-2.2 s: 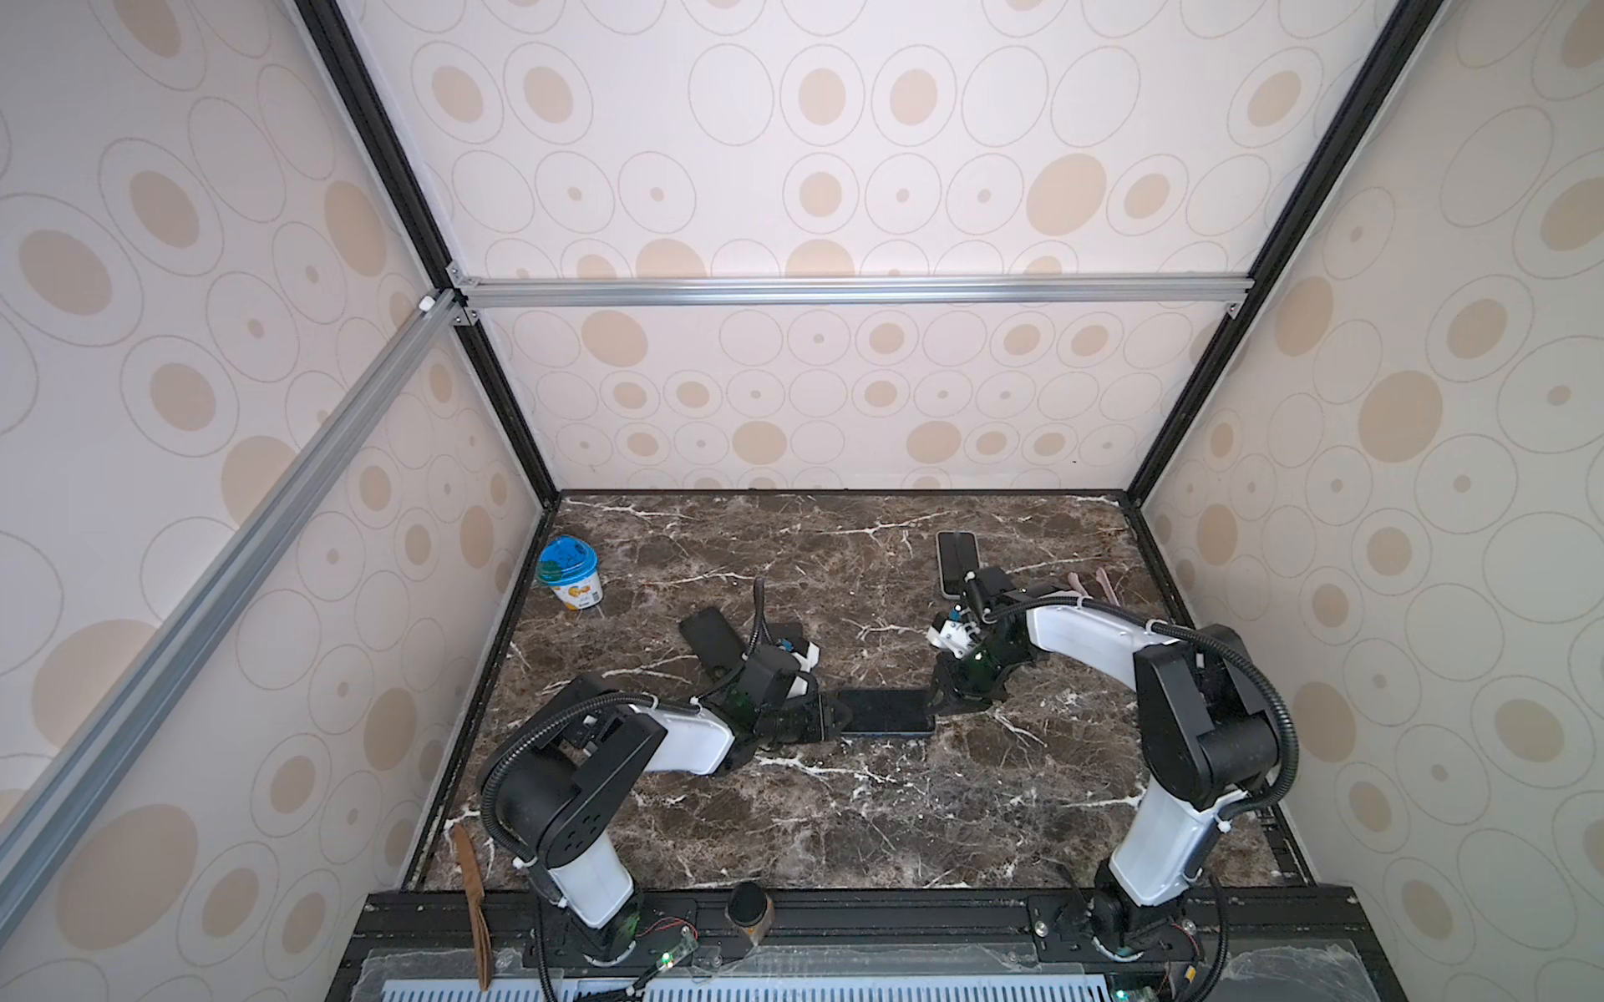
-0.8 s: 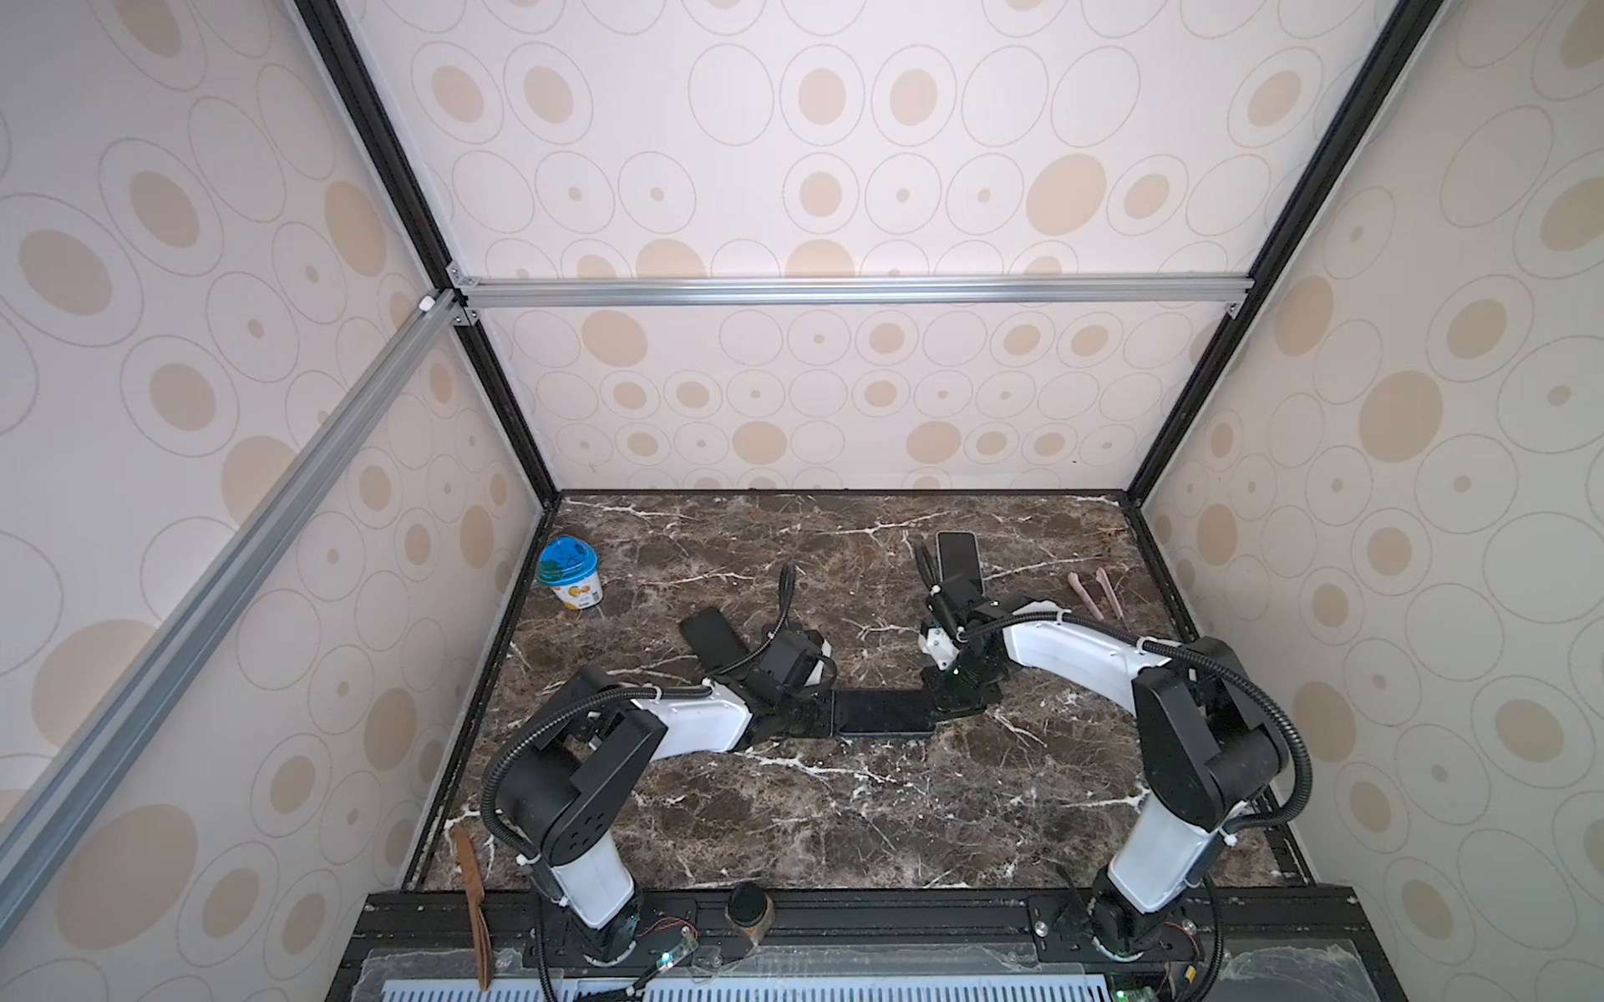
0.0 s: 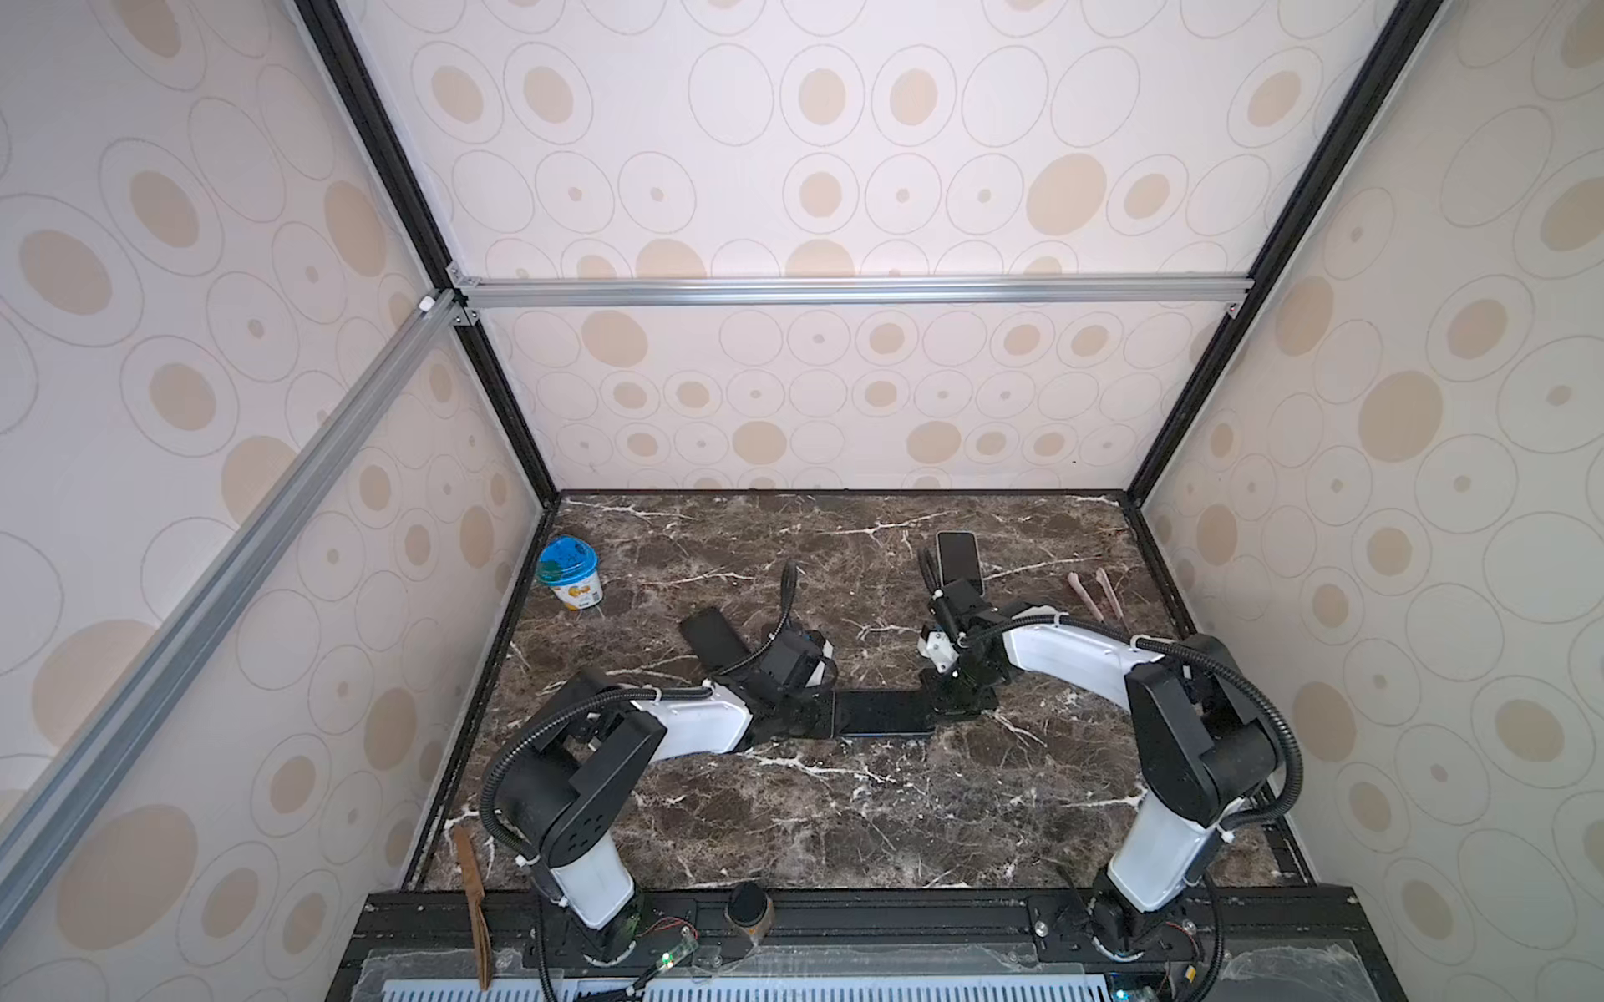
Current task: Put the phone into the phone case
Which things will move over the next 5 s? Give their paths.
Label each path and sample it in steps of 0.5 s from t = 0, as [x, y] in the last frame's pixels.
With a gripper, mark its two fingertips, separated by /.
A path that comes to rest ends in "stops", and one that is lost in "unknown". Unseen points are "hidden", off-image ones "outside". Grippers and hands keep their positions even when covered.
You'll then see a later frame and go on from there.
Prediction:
left gripper: [837, 706]/[837, 726] [837, 706]/[837, 726] [837, 706]/[837, 726] [837, 706]/[837, 726] [837, 706]/[837, 726] [835, 706]/[835, 726] [830, 704]/[827, 734] [830, 681]/[825, 721] [792, 678]/[787, 721] [768, 693]/[763, 735] [759, 701]/[757, 744]
right gripper: [927, 696]/[937, 716] [923, 696]/[933, 716] [919, 696]/[929, 716] [917, 696]/[927, 716] [915, 699]/[925, 719] [912, 701]/[922, 721] [917, 699]/[927, 719] [899, 682]/[919, 711] [895, 698]/[919, 724] [893, 724]/[924, 739] [890, 731]/[922, 744]

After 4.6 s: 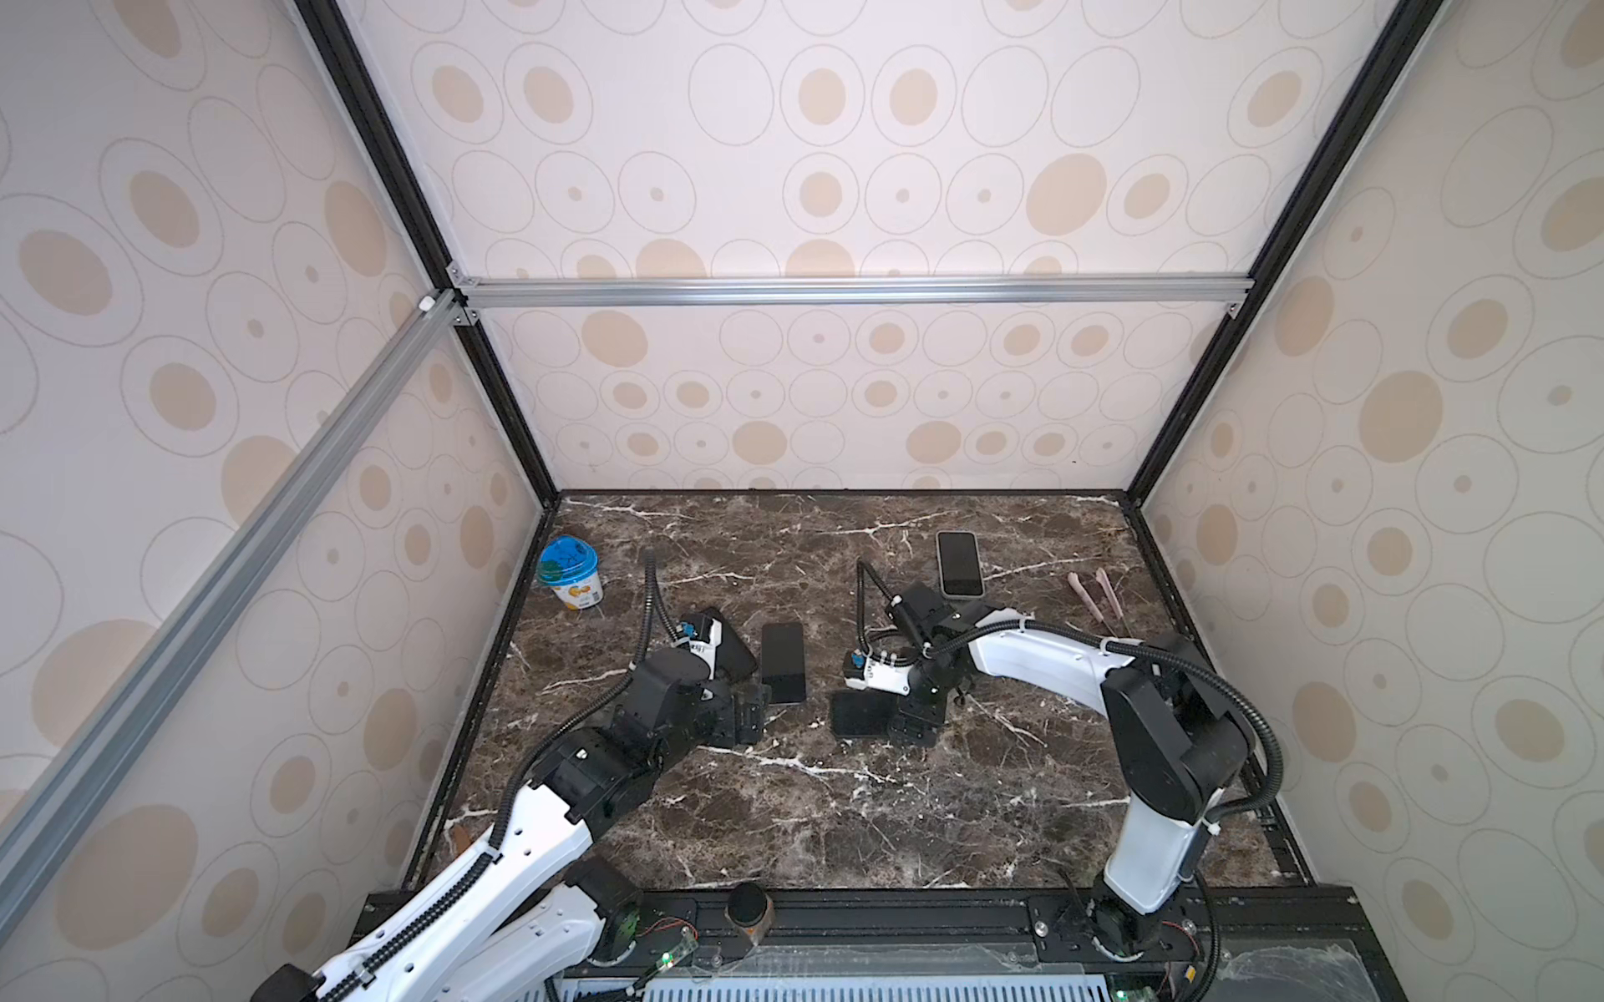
black phone in a case: [880, 714] [880, 713] [880, 706] [881, 692] [883, 668] [890, 599] [898, 581] [903, 570] stops
right gripper: [892, 729]/[925, 741] [888, 729]/[921, 742] [878, 718]/[913, 731] [872, 700]/[904, 719] [870, 674]/[900, 693] [882, 611]/[915, 614] [884, 589]/[918, 592] [885, 576]/[921, 578] stops

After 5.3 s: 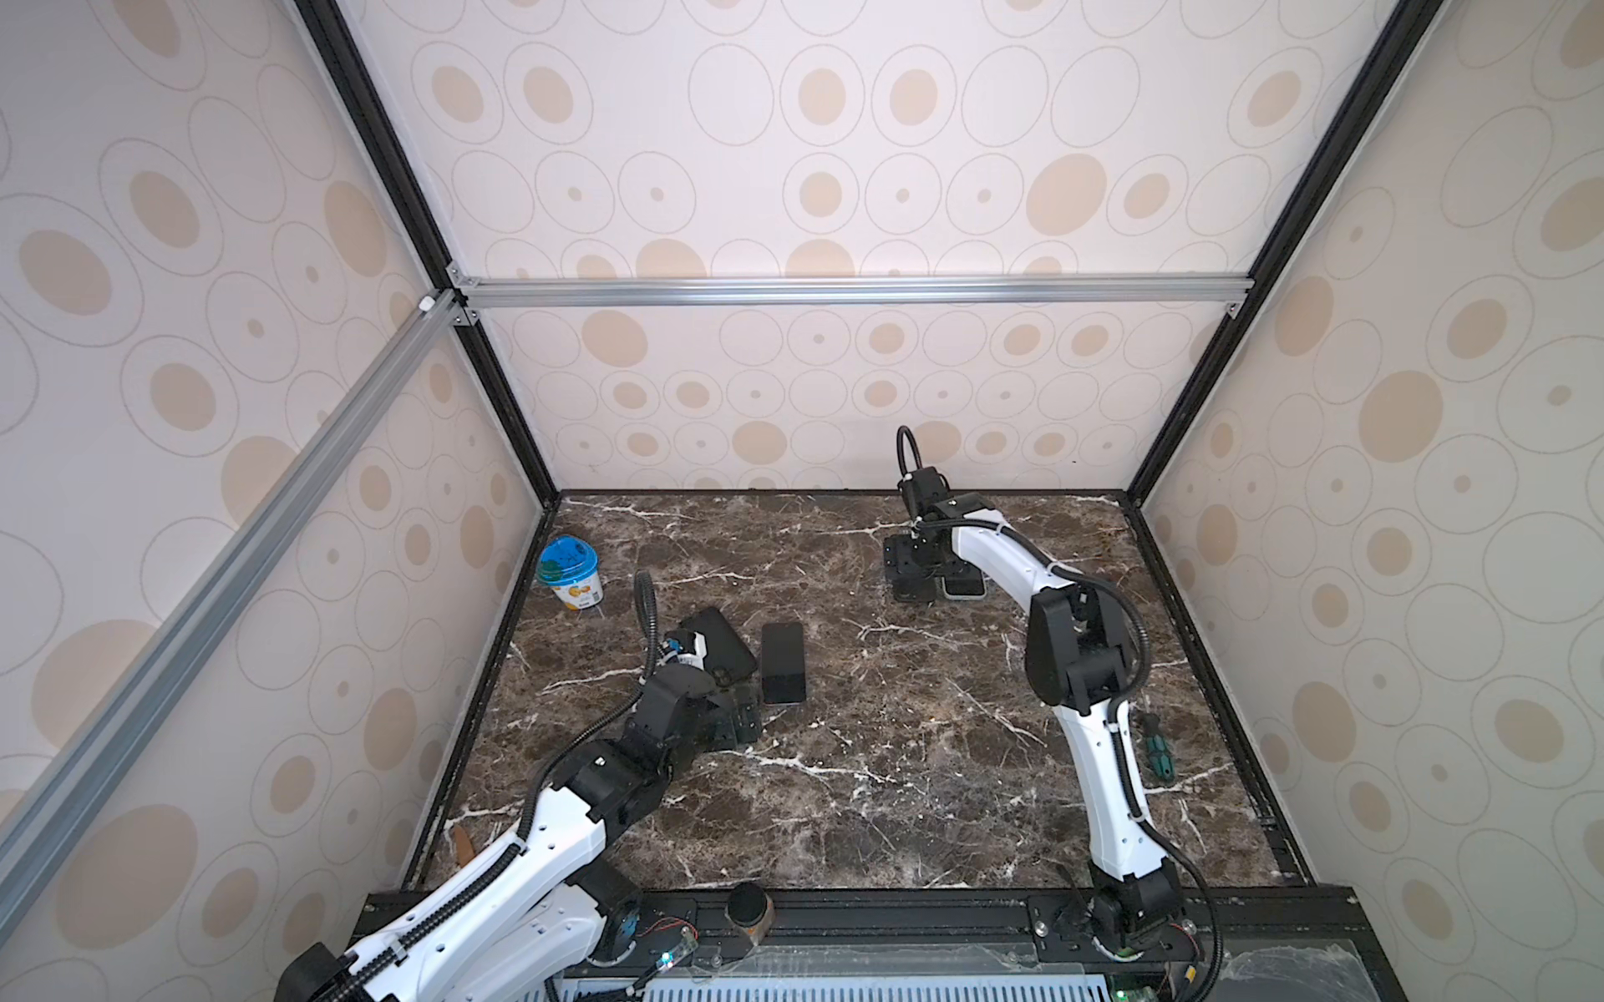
black phone case: [717, 644] [717, 644] [717, 644] [717, 644] [719, 647] [727, 643] [738, 620] [775, 614] [840, 644] [857, 696] [867, 727]
left gripper: [757, 701]/[757, 741] [741, 668]/[744, 708] [726, 642]/[730, 679] [724, 640]/[727, 676] [725, 643]/[727, 677] [730, 638]/[729, 672] [735, 616]/[732, 652] [768, 611]/[758, 649] [834, 641]/[813, 677] [855, 688]/[831, 719] [860, 710]/[837, 741]
right gripper: [892, 571]/[935, 574] [922, 564]/[931, 596] [912, 639]/[925, 673] [916, 666]/[931, 701] [917, 667]/[932, 702] [919, 670]/[934, 705] [928, 671]/[943, 707] [942, 670]/[957, 708] [952, 667]/[966, 707] [947, 671]/[961, 708] [934, 673]/[946, 707]

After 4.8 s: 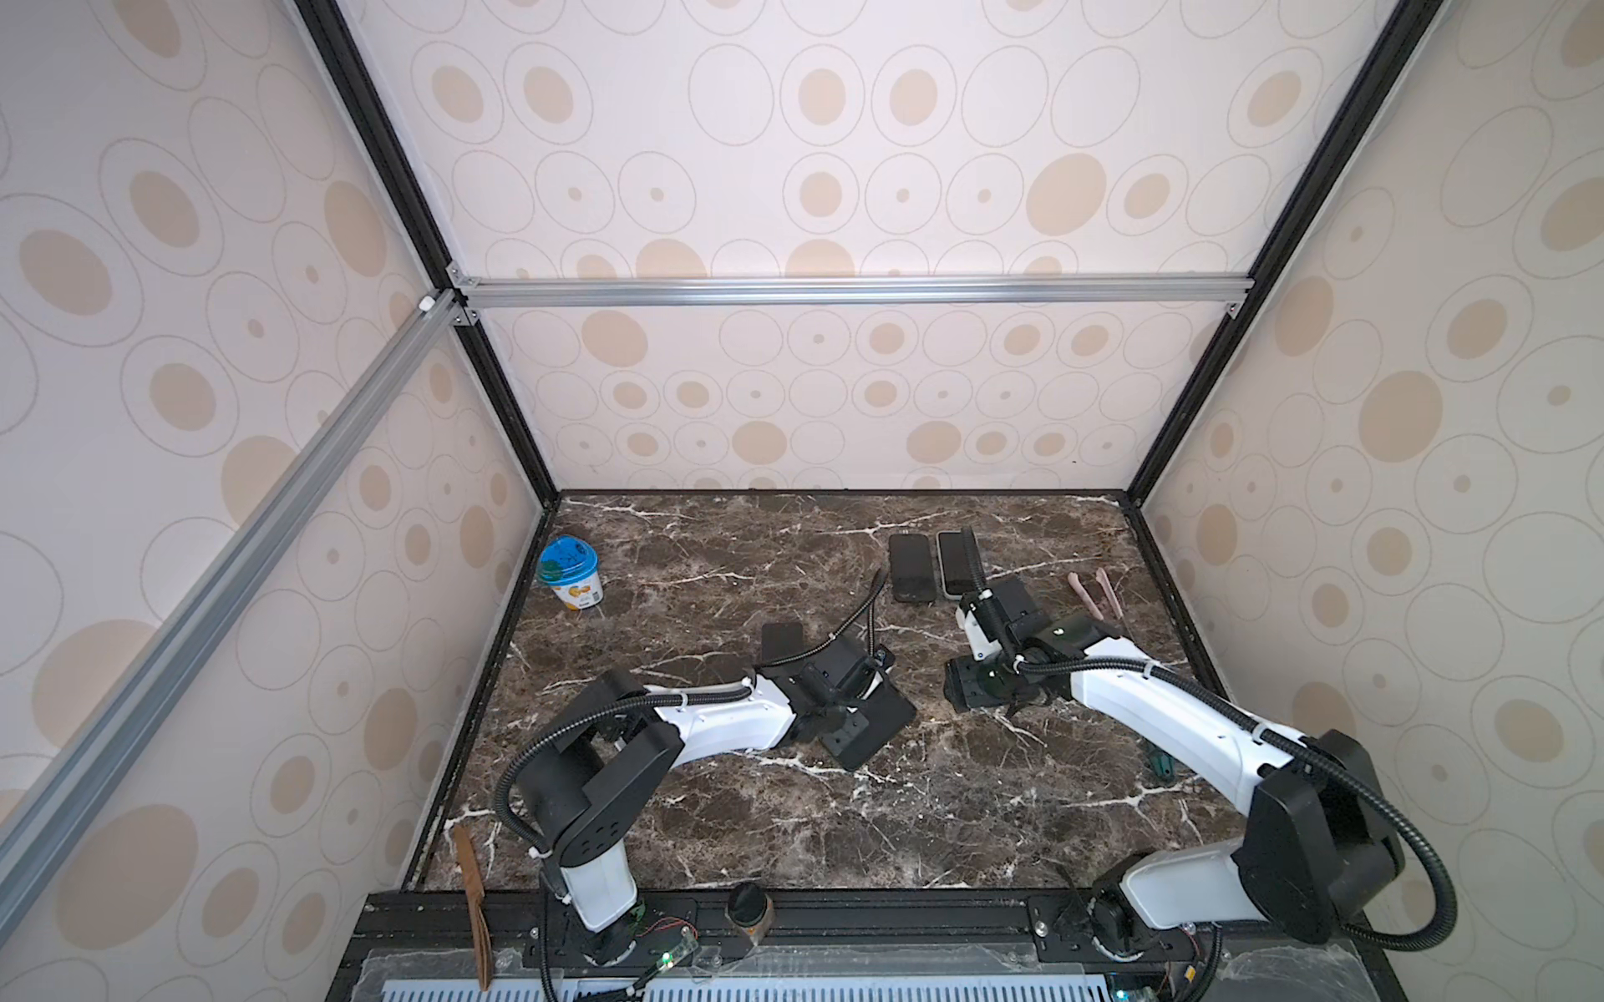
left gripper: [867, 716]/[842, 744] [849, 700]/[830, 736] [827, 686]/[813, 729] [787, 686]/[779, 731] [774, 689]/[769, 731] [774, 687]/[769, 729] [786, 682]/[780, 725] [800, 679]/[791, 717] [812, 666]/[805, 699] stops
right gripper: [945, 674]/[957, 709] [917, 672]/[930, 703] [893, 671]/[906, 699] [886, 671]/[901, 697] [885, 674]/[900, 699] [906, 684]/[916, 709] [915, 689]/[925, 714] [919, 680]/[929, 710] stops

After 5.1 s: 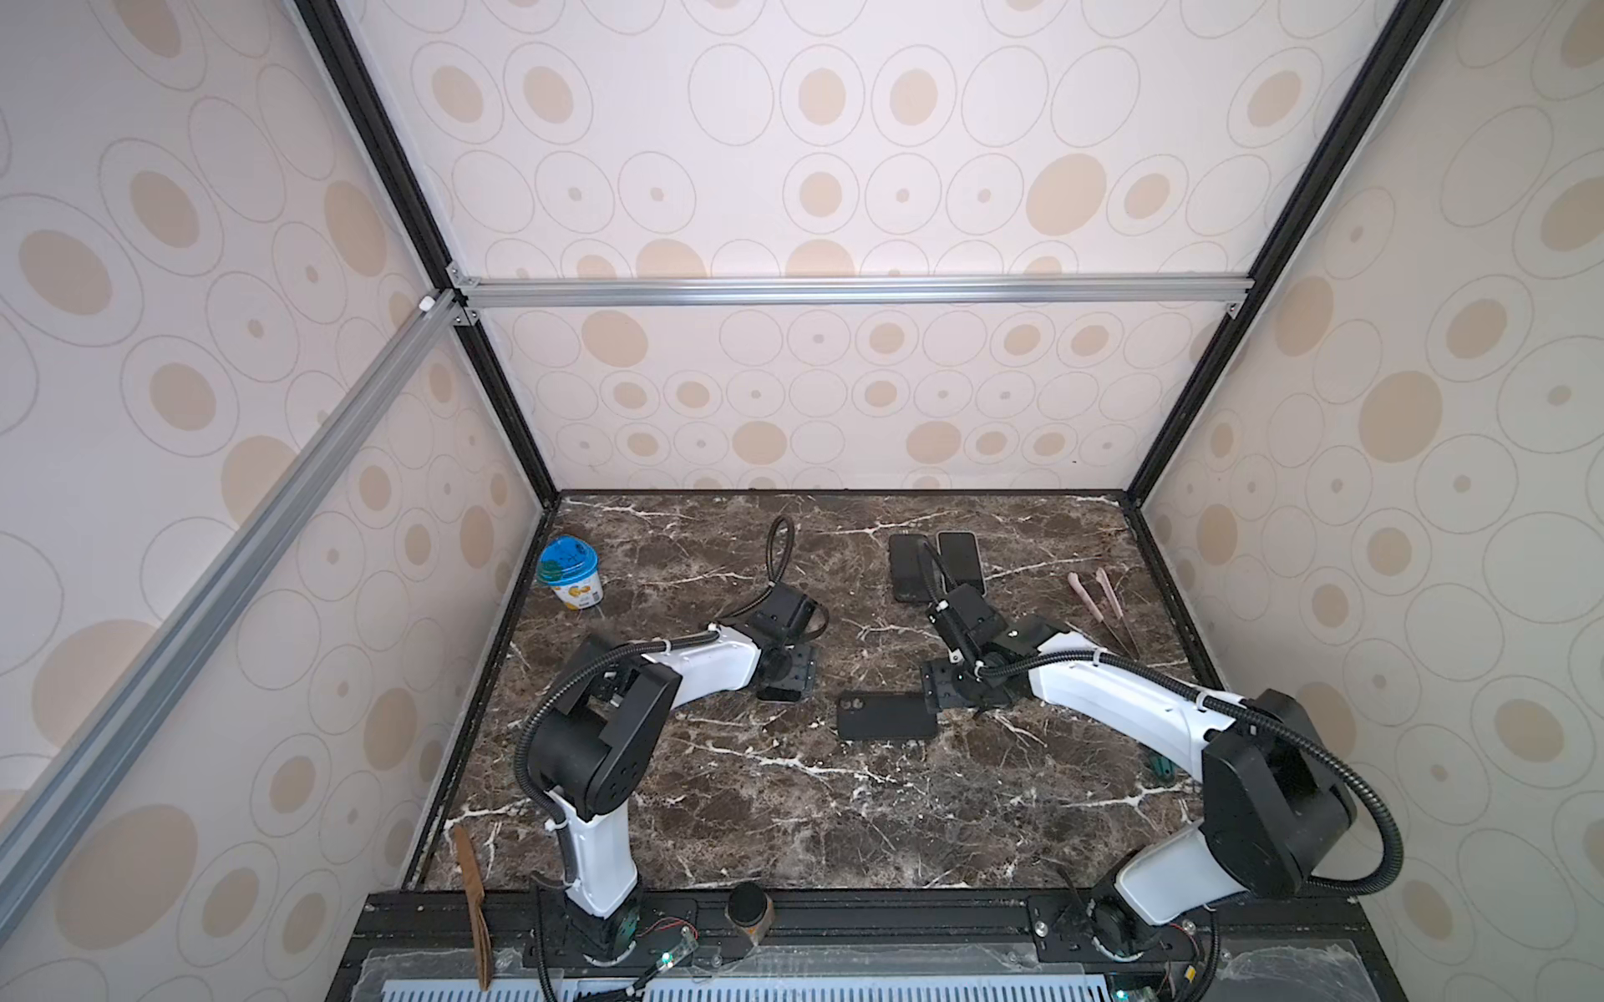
black smartphone: [782, 661] [785, 655] [788, 649] [800, 635] [814, 631] [823, 627] [825, 621] [830, 626] [855, 654] [865, 691] [865, 712]
left gripper: [810, 664]/[802, 694] [811, 659]/[802, 690] [812, 653]/[802, 686] [817, 641]/[803, 677] [826, 653]/[807, 690] [830, 658]/[810, 696] [830, 656]/[810, 694] [832, 660]/[813, 697] [840, 669]/[826, 702] [847, 655]/[834, 678] [863, 671]/[851, 685]
right gripper: [922, 674]/[932, 709] [921, 670]/[931, 705] [920, 665]/[930, 701] [906, 654]/[914, 687] [867, 629]/[877, 646] [855, 610]/[863, 627] [847, 613]/[854, 631] [849, 614]/[856, 631] [868, 633]/[875, 646] [879, 667]/[886, 681] [875, 689]/[882, 699]

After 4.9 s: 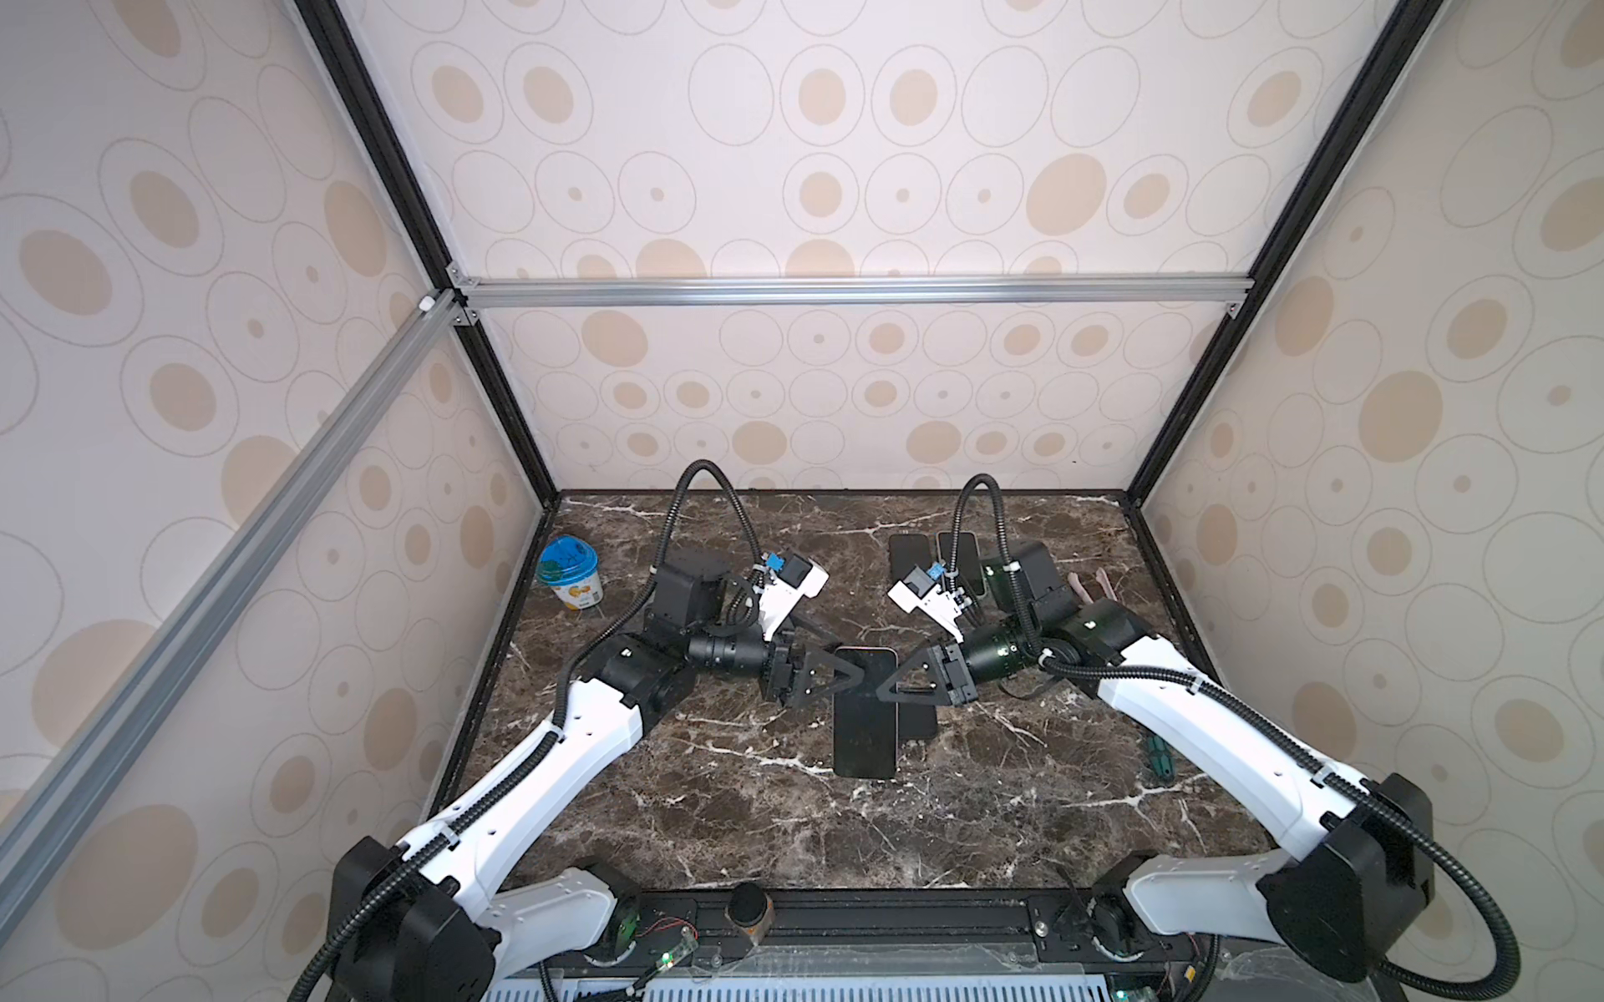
black smartphone: [865, 711] [867, 716] [869, 706] [862, 638] [850, 584] [830, 548] [829, 541] [832, 537] [828, 534] [835, 544] [897, 576]
left gripper: [865, 671]/[852, 686] [856, 667]/[848, 680] [859, 658]/[849, 671] [842, 600]/[832, 613] [816, 556]/[812, 571] [786, 532]/[788, 547] [778, 526]/[782, 541] [775, 524]/[782, 537] [770, 526]/[778, 538] [774, 534]/[789, 546] [785, 584]/[789, 619]
right gripper: [875, 689]/[882, 699] [875, 691]/[882, 701] [873, 687]/[880, 697] [880, 682]/[898, 700] [869, 659]/[892, 679] [867, 599]/[881, 617] [861, 572]/[871, 585] [860, 556]/[867, 568] [860, 552]/[867, 564] [867, 554]/[875, 566] [917, 581]/[922, 596]

